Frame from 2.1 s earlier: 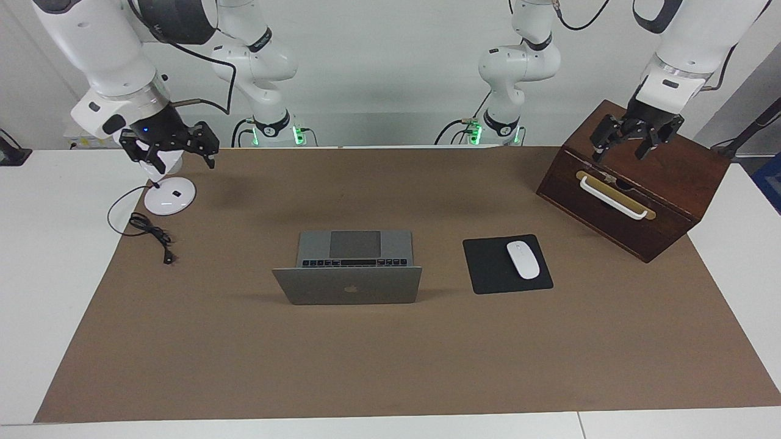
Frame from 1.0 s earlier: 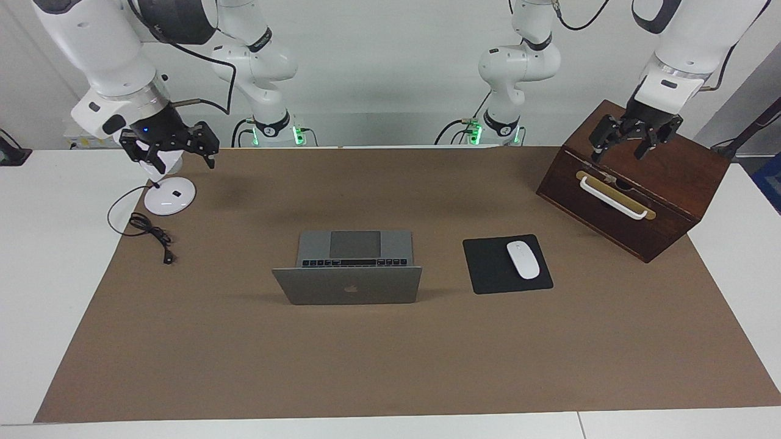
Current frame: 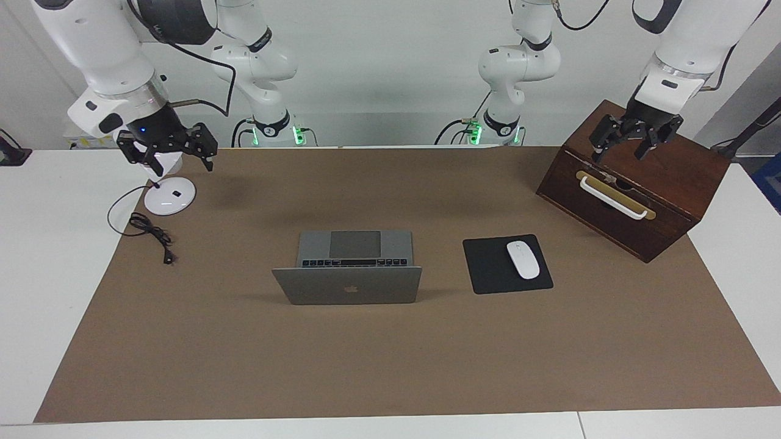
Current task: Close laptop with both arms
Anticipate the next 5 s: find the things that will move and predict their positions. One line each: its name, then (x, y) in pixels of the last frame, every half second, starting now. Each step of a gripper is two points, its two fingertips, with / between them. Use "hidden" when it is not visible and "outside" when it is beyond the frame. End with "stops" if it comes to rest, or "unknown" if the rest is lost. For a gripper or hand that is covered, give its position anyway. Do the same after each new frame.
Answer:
robot's left gripper: (599, 157)/(638, 154) (600, 163)/(628, 161) (617, 166)/(617, 166) (599, 178)/(600, 178) (535, 190)/(536, 190) (500, 193)/(500, 193) (469, 190)/(469, 190) (437, 203)/(437, 204) (418, 214)/(418, 214) (408, 220)/(409, 220) (405, 232)/(405, 232)
robot's right gripper: (168, 174)/(213, 168) (173, 176)/(218, 169) (190, 190)/(233, 178) (217, 207)/(242, 198) (245, 235)/(246, 235) (266, 266)/(267, 266) (288, 292)/(288, 292) (299, 305)/(299, 304) (310, 304)/(310, 304) (317, 307)/(318, 306) (320, 306)/(320, 306)

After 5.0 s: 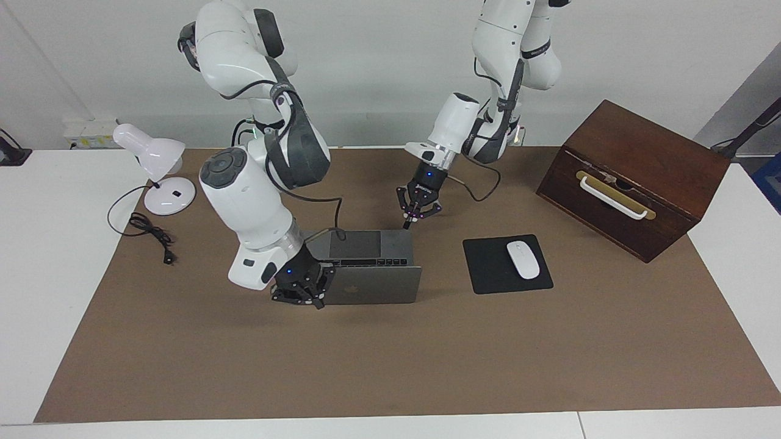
robot's right gripper: (320, 306)/(320, 306) (321, 305)/(322, 305) (322, 302)/(322, 302) (322, 294)/(322, 294) (324, 278)/(324, 277) (322, 263)/(322, 263) (321, 259)/(321, 258) stops

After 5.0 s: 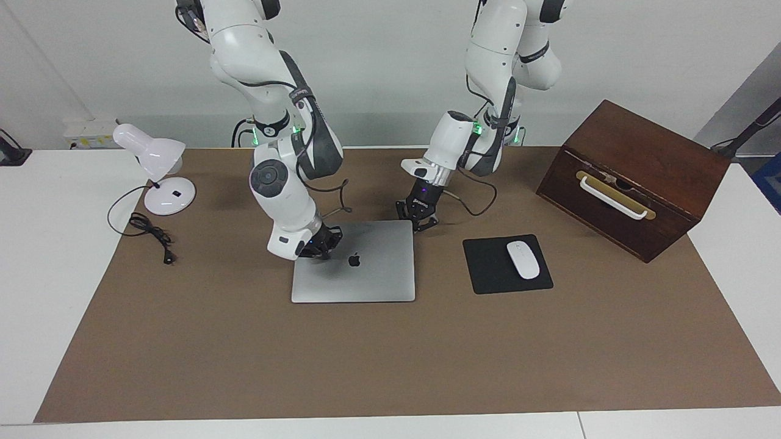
robot's left gripper: (405, 241)/(405, 241) (405, 241)/(405, 241) (405, 241)/(405, 241) (406, 241)/(406, 241) (409, 235)/(410, 235) (421, 205)/(421, 205) (449, 180)/(449, 180) (488, 163)/(493, 165) (544, 161)/(580, 165) (574, 160)/(611, 161) (607, 147)/(647, 147)
robot's right gripper: (326, 257)/(326, 257) (327, 249)/(327, 249) (323, 234)/(324, 234) (311, 213)/(312, 213) (283, 193)/(294, 191) (256, 177)/(295, 168) (242, 172)/(282, 165) (227, 174)/(267, 169) (205, 184)/(247, 181) (206, 183)/(248, 180) (196, 183)/(238, 181)

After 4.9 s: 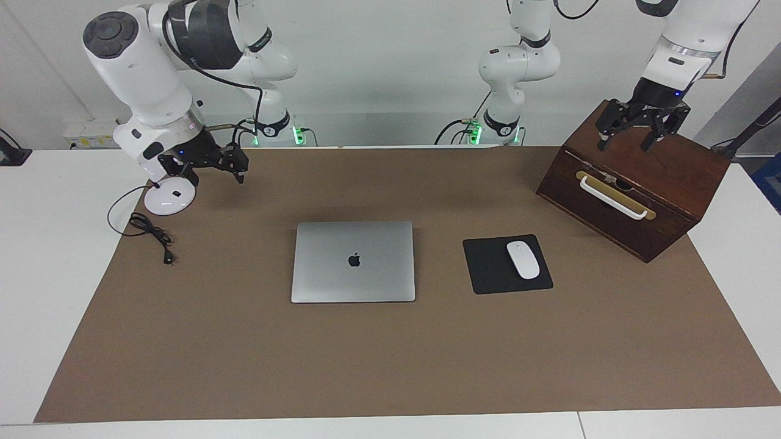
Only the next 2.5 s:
robot's left gripper: (606, 147)/(645, 147) (608, 155)/(648, 154) (595, 168)/(635, 168) (590, 163)/(631, 164) (594, 164)/(635, 165) (597, 164)/(638, 165)
robot's right gripper: (198, 183)/(239, 181) (181, 178)/(223, 177) (177, 173)/(220, 173) (176, 176)/(218, 175) (172, 179)/(214, 181) (172, 179)/(215, 181)

